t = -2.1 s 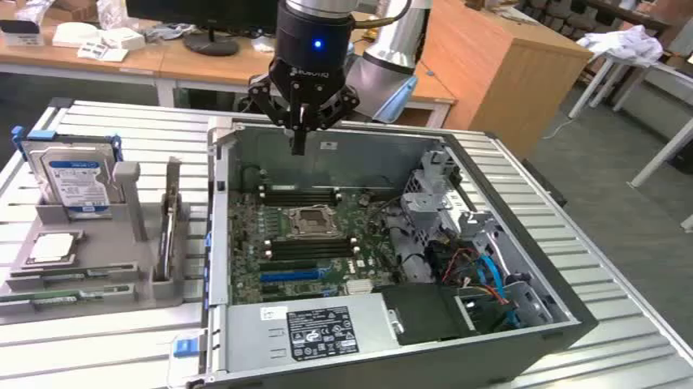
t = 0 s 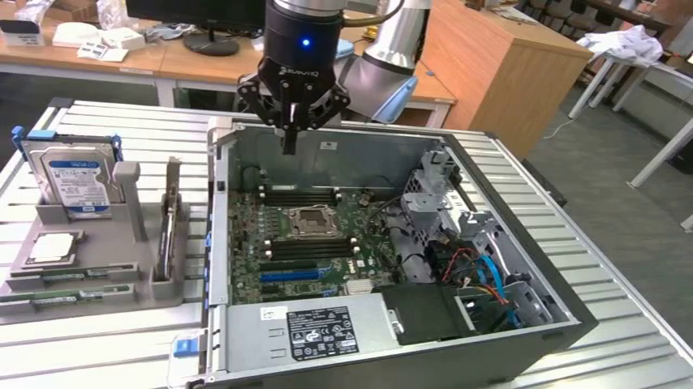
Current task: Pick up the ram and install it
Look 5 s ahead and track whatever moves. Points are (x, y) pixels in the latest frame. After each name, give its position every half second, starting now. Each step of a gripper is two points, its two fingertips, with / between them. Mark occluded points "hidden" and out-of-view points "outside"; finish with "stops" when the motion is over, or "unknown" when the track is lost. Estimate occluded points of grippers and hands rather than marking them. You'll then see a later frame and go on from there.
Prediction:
gripper: (288, 150)/(288, 150) (280, 150)/(279, 150) (270, 149)/(270, 149) (260, 149)/(260, 149) (251, 149)/(250, 149) (242, 149)/(241, 149) (233, 148)/(232, 148) (225, 148)/(224, 148) (215, 148)/(214, 148) (204, 148)/(203, 148) (192, 148)/(191, 148)

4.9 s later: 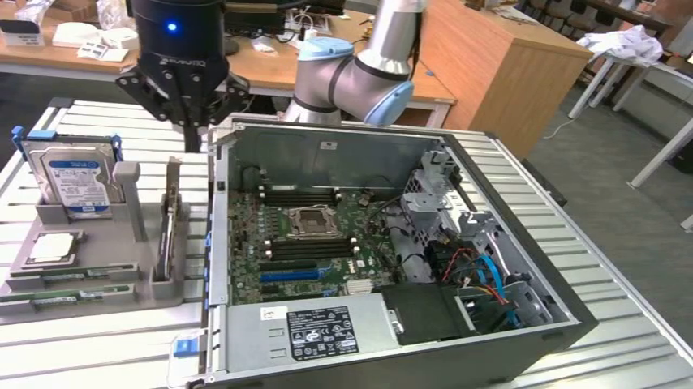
gripper: (194, 148)/(194, 148) (182, 147)/(181, 147) (169, 147)/(169, 147) (158, 147)/(157, 147) (145, 147)/(145, 147) (132, 147)/(131, 147) (120, 147)/(120, 147) (109, 146)/(108, 146) (97, 146)/(96, 146) (85, 146)/(85, 146) (80, 146)/(79, 146)

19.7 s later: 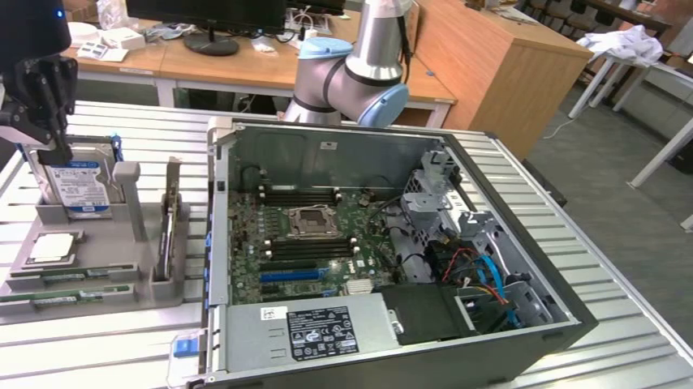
gripper: (60, 161)/(60, 161) (64, 156)/(56, 167) (65, 155)/(54, 169) (67, 161)/(57, 175) (70, 167)/(59, 182) (71, 173)/(61, 188) (73, 179)/(64, 194) (75, 185)/(66, 200) (77, 191)/(68, 206) (79, 196)/(70, 212) (81, 202)/(72, 217)

